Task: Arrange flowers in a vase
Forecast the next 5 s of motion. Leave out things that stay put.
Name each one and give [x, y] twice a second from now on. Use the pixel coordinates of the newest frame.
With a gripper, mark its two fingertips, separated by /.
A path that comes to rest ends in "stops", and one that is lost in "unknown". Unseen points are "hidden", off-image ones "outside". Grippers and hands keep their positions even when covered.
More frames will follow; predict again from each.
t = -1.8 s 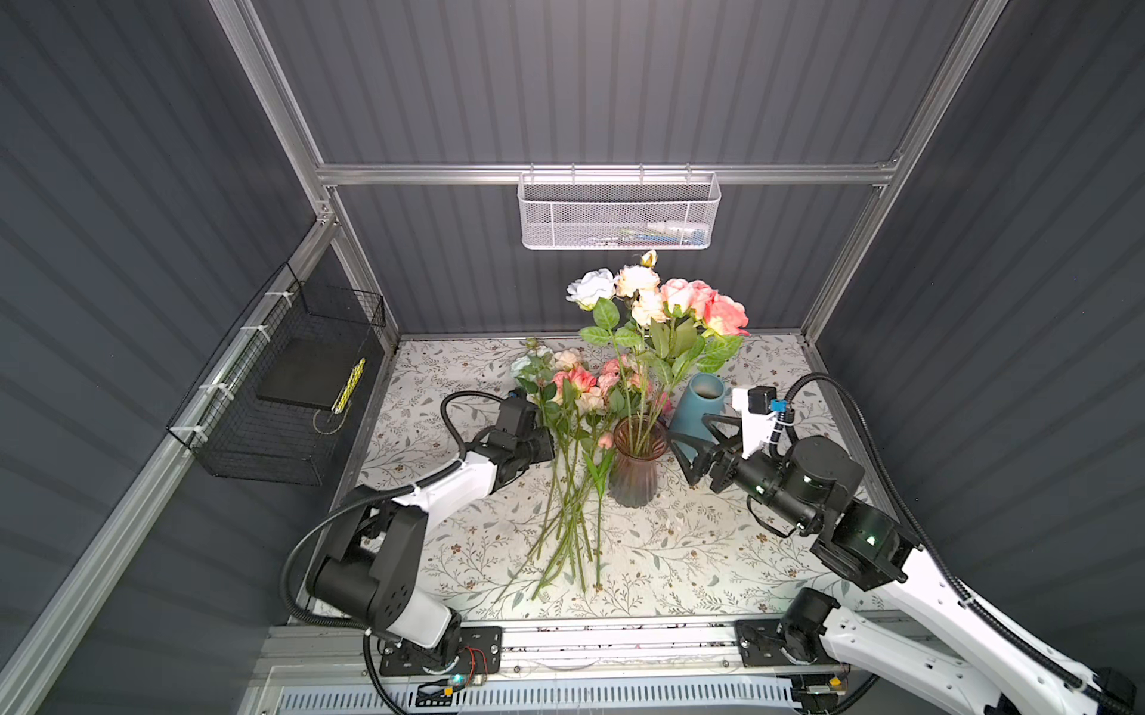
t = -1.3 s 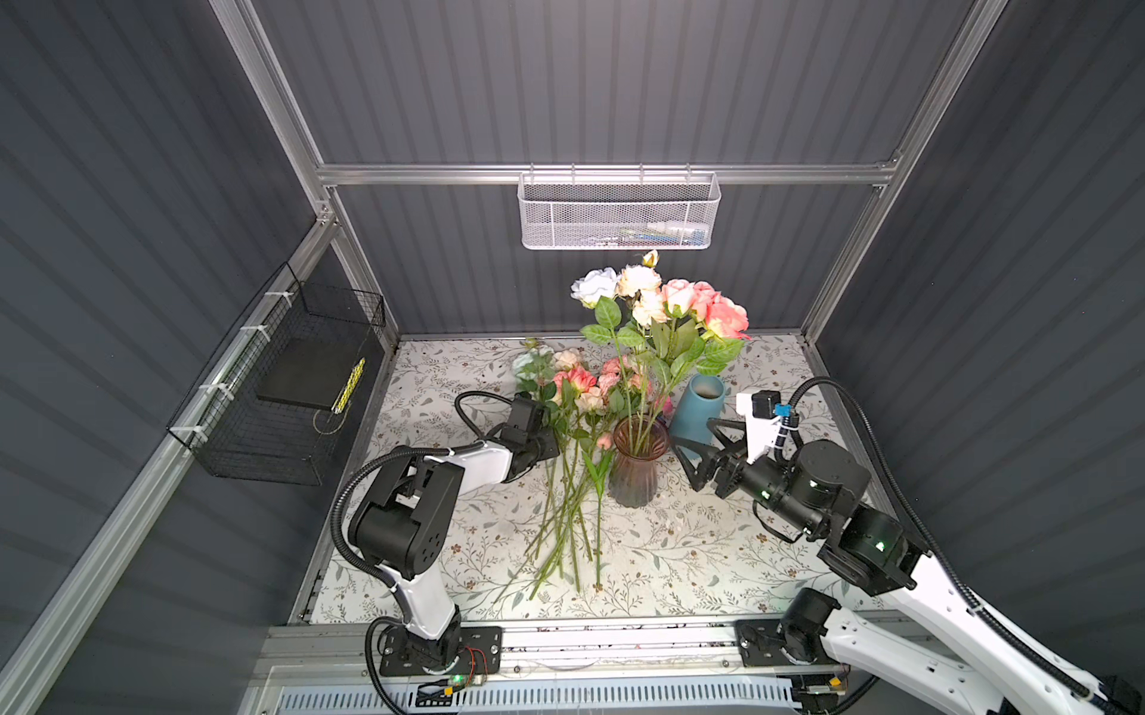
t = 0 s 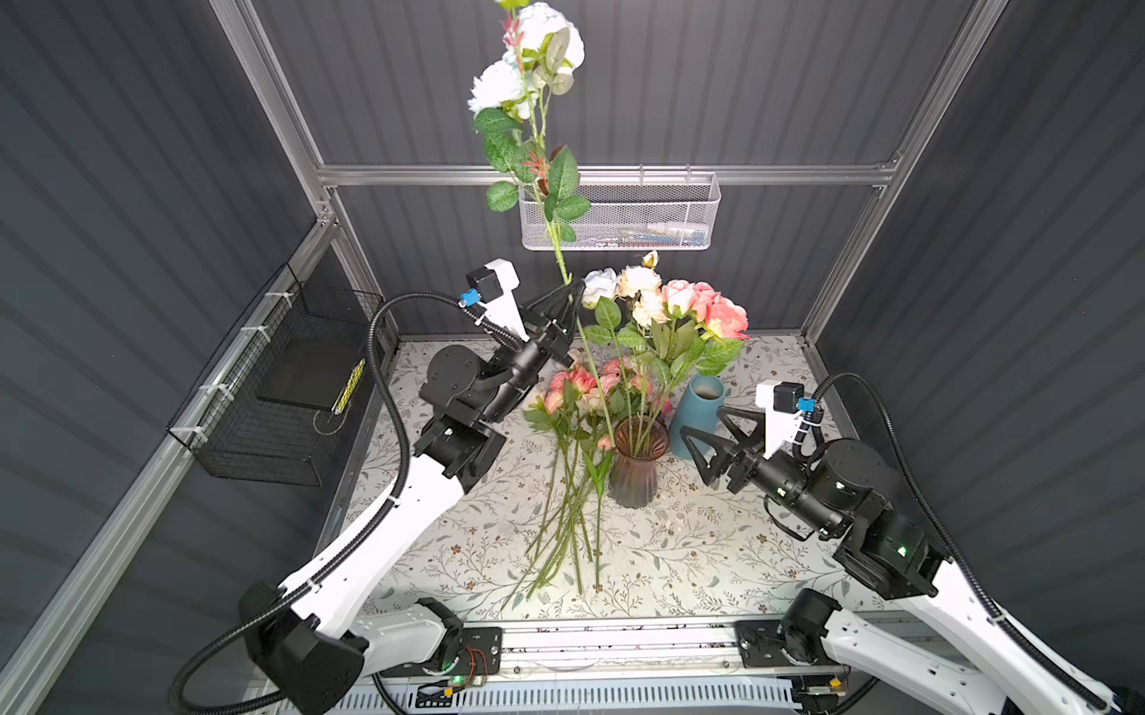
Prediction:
tall pale blue flower spray: [546, 161] [608, 188] [605, 315] stops
coral pink rose: [574, 434] [574, 434] [574, 434] [574, 434] [574, 434] [574, 434] [576, 433] [557, 417] [554, 423] [554, 435] [554, 436]
white rose: [551, 440] [551, 440] [551, 440] [549, 440] [547, 440] [546, 440] [546, 437] [527, 423] stops
peach flower spray with bud: [558, 427] [558, 427] [558, 427] [558, 427] [558, 427] [558, 427] [558, 427] [540, 420] [531, 423] [525, 430] [524, 430]
robot's left gripper: [579, 282]/[581, 282] [623, 292]/[625, 293] [610, 342]/[630, 350] [555, 375]/[598, 386] [545, 424]/[565, 423] [551, 459]/[567, 456] [564, 455]/[568, 455] [547, 434]/[550, 434] [536, 440]/[555, 437] [539, 456]/[558, 453] [549, 441]/[559, 440]
robot's right gripper: [680, 427]/[710, 405] [682, 428]/[713, 405] [680, 427]/[712, 405] [676, 429]/[706, 407] [671, 445]/[699, 425] [679, 451]/[707, 432] stops

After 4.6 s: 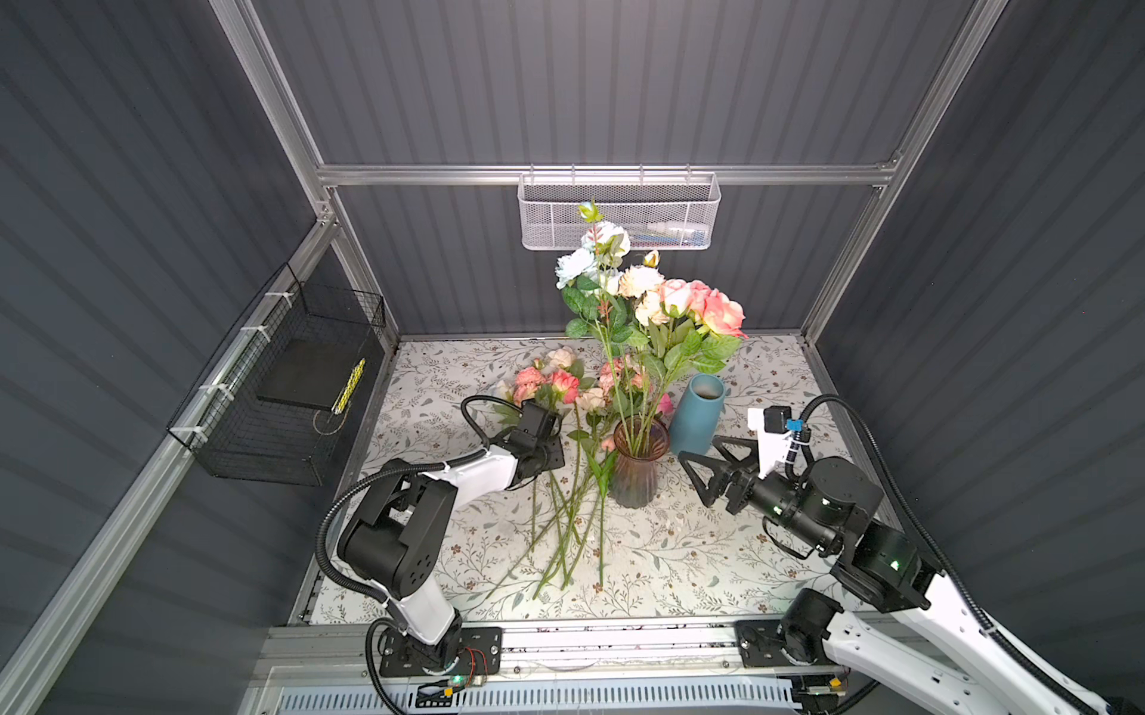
coral pink rose: [555, 438] [554, 436] [549, 421] [530, 357] [562, 322] [595, 310] [665, 302] [821, 291] [692, 327] [694, 359] [699, 359]
robot's left gripper: [542, 455]/[558, 452] [548, 447]/[557, 446] [547, 439]/[549, 438] [514, 379]/[516, 379] [557, 384]/[558, 385] [581, 378]/[581, 380] [565, 362]/[580, 398] [503, 379]/[543, 394] [508, 405]/[548, 412] [518, 426]/[558, 423] [536, 445]/[558, 441]
robot's right gripper: [676, 452]/[705, 434] [676, 452]/[704, 434] [677, 452]/[705, 433] [670, 446]/[696, 426] [598, 464]/[604, 425] [560, 464]/[560, 447] [576, 443]/[576, 442] [683, 367]/[684, 366] [648, 387]/[649, 386] [638, 426]/[665, 414] [660, 436]/[693, 421]

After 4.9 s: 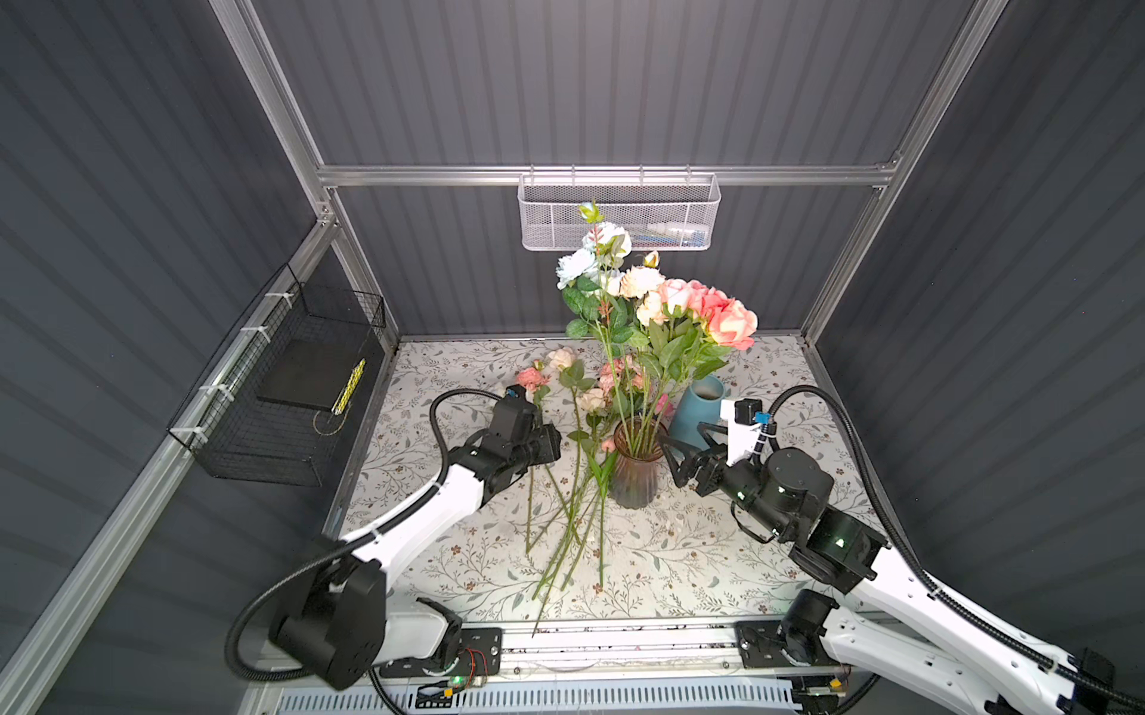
white rose: [531, 431] [531, 431] [527, 419] [515, 369] [569, 326] [632, 346] [667, 361] [730, 384] [793, 347] [719, 357] [667, 380]
robot's left gripper: [534, 440]/[559, 436] [536, 460]/[550, 458] [539, 456]/[540, 455] [525, 406]/[527, 406] [570, 396]/[572, 397] [609, 443]/[609, 444] [621, 434]/[625, 458] [553, 393]/[589, 419] [516, 420]/[562, 422] stops
robot's right gripper: [657, 434]/[690, 419] [669, 439]/[702, 424] [672, 438]/[705, 423] [670, 440]/[702, 424] [632, 450]/[643, 419] [617, 426]/[619, 395] [618, 404]/[618, 404] [677, 408]/[677, 407] [719, 362]/[720, 361] [663, 336]/[664, 335] [625, 409]/[649, 395]

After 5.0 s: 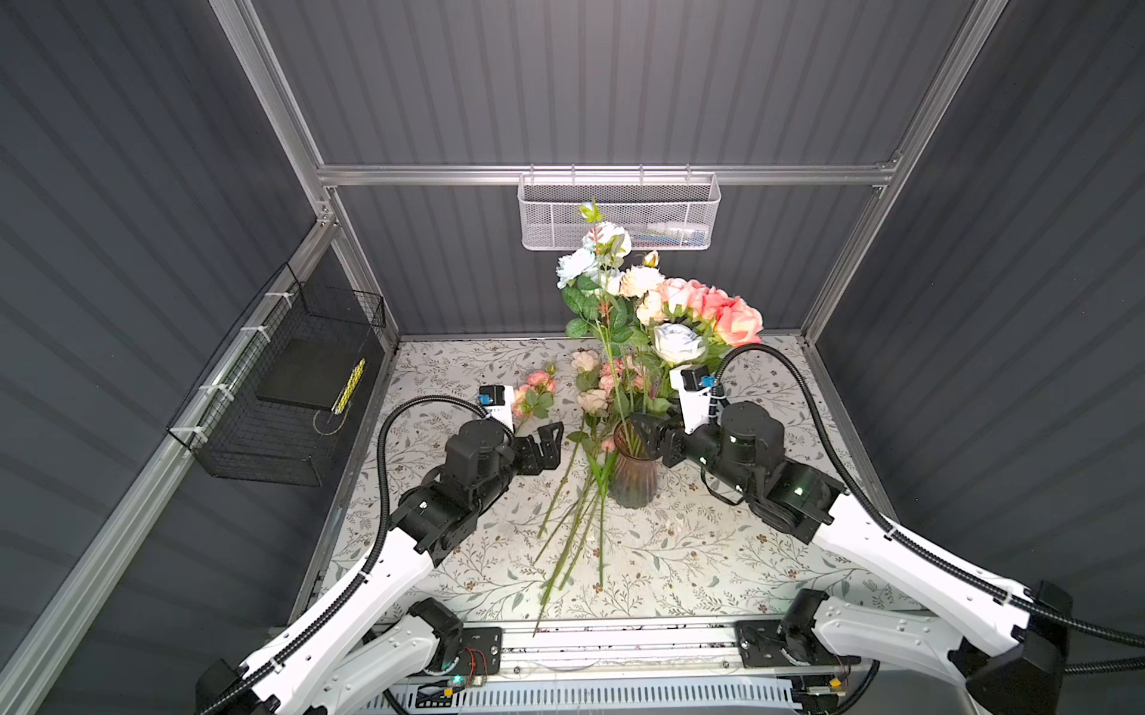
peach flower spray with bud: [519, 427] [519, 427] [514, 424] [506, 419] [499, 390] [531, 331] [609, 359] [624, 364] [745, 327] [699, 300] [668, 348]
robot's left gripper: [517, 428]/[562, 427] [514, 449]/[549, 441] [502, 430]/[530, 424] [507, 432]/[512, 432] [504, 398]/[506, 398] [536, 359]/[538, 359] [590, 404]/[591, 406] [609, 411]/[611, 437] [532, 378]/[569, 402] [523, 398]/[565, 410] [520, 411]/[562, 419]
robot's right gripper: [625, 411]/[652, 395] [653, 424]/[685, 403] [674, 431]/[703, 409] [692, 435]/[720, 411] [694, 435]/[723, 412] [655, 426]/[674, 392] [609, 425]/[617, 385] [602, 390]/[603, 387] [705, 345]/[707, 343] [669, 304]/[671, 302] [639, 342]/[641, 341]

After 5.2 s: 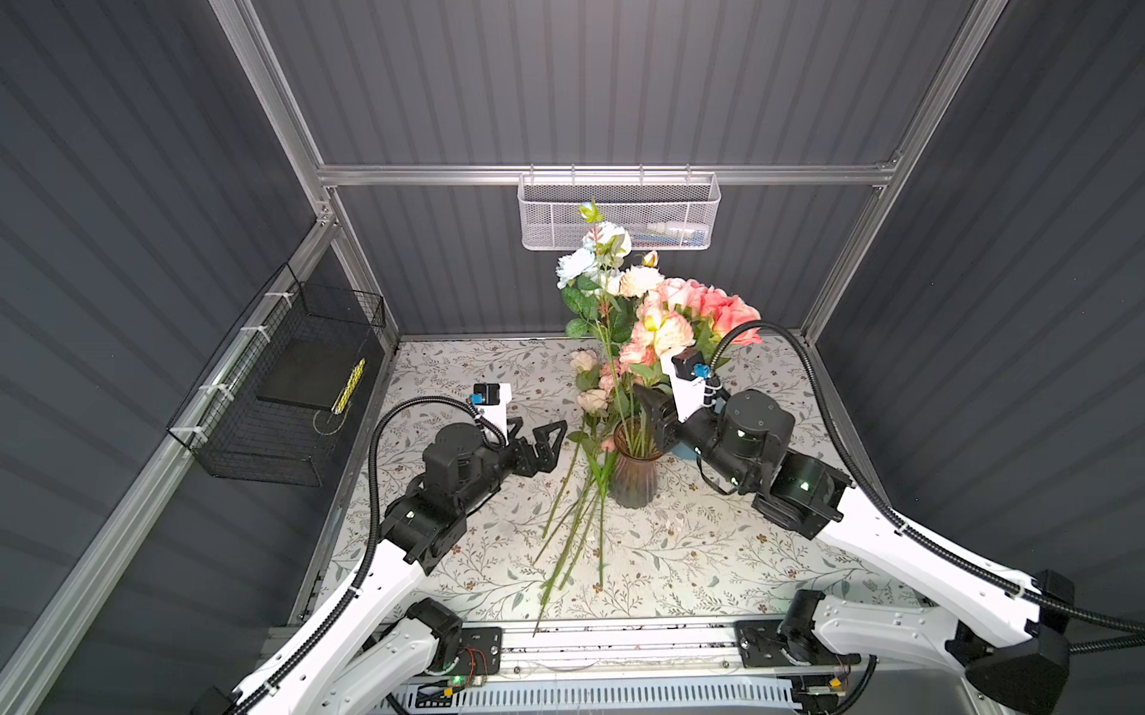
peach flower spray with bud: [653, 370] [619, 367] stops
bunch of small mixed flowers: [596, 447] [596, 447] [596, 447] [596, 447] [571, 442] [537, 436] [503, 435] stops
robot's left gripper: [524, 420]/[566, 425] [539, 443]/[580, 445] [573, 499]/[614, 512] [566, 495]/[606, 515] [556, 486]/[589, 495] [540, 478]/[551, 478] [501, 481]/[532, 470] [511, 451]/[552, 437] [596, 428]/[616, 428] [608, 442]/[624, 443] [615, 434]/[623, 435]
robot's right gripper: [629, 382]/[640, 374] [648, 409]/[686, 384] [673, 410]/[710, 385] [682, 410]/[720, 384] [689, 412]/[726, 386] [706, 414]/[742, 387] [710, 418]/[746, 392] [690, 445]/[724, 427] [661, 485]/[694, 478] [661, 494]/[694, 489] [647, 498]/[683, 492]

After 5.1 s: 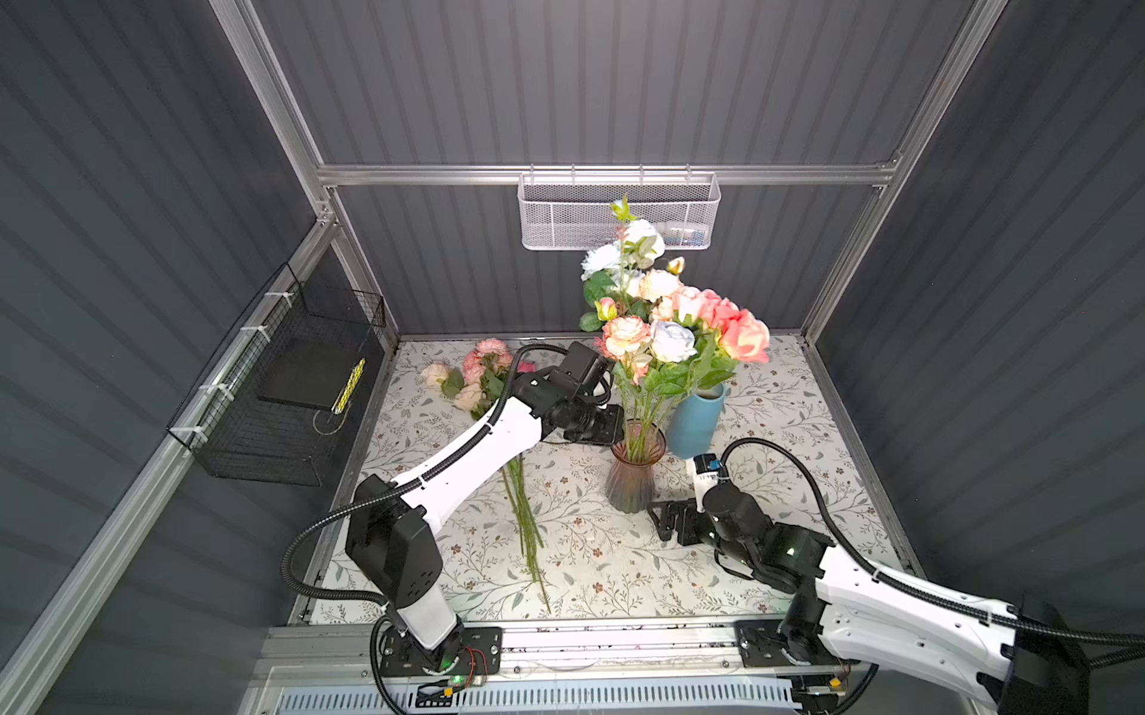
ribbed glass vase: [633, 467] [630, 463] [623, 431] [617, 400] [610, 368] stops
blue ceramic vase: [696, 416] [696, 416] [684, 399] [672, 382] [660, 365] [652, 363] [658, 364] [667, 366] [675, 372] [668, 363] [664, 357]
tall pale blue flower spray: [623, 311] [619, 309] [599, 288] [580, 268] [560, 247] [561, 247] [562, 248] [562, 248] [553, 252] stops
coral pink rose: [696, 357] [691, 352] [674, 322] [657, 293] [641, 263] stops
coral pink rose: [707, 374] [698, 372] [682, 340] [667, 307] [651, 275] stops
white rose: [660, 383] [655, 379] [643, 350] [631, 322] [619, 293] stops
peach flower spray with bud: [628, 366] [621, 365] [612, 340] [603, 315] [594, 290] [597, 288] [599, 288] [599, 288] [589, 291] stops
robot's left gripper: [617, 436]/[621, 436] [612, 430]/[616, 431] [587, 382]/[591, 382] [591, 342]/[594, 342] [590, 341]/[593, 341] [587, 342]/[597, 339] [576, 345]/[603, 339] [569, 341]/[601, 331] [566, 342]/[599, 331] stops
robot's right gripper: [640, 501]/[675, 496] [614, 501]/[645, 494] [594, 447]/[619, 446] [589, 412]/[616, 414] [615, 412]/[643, 413] [656, 359]/[688, 372] [644, 344]/[675, 355] [647, 363]/[680, 371] [667, 377]/[701, 387] stops

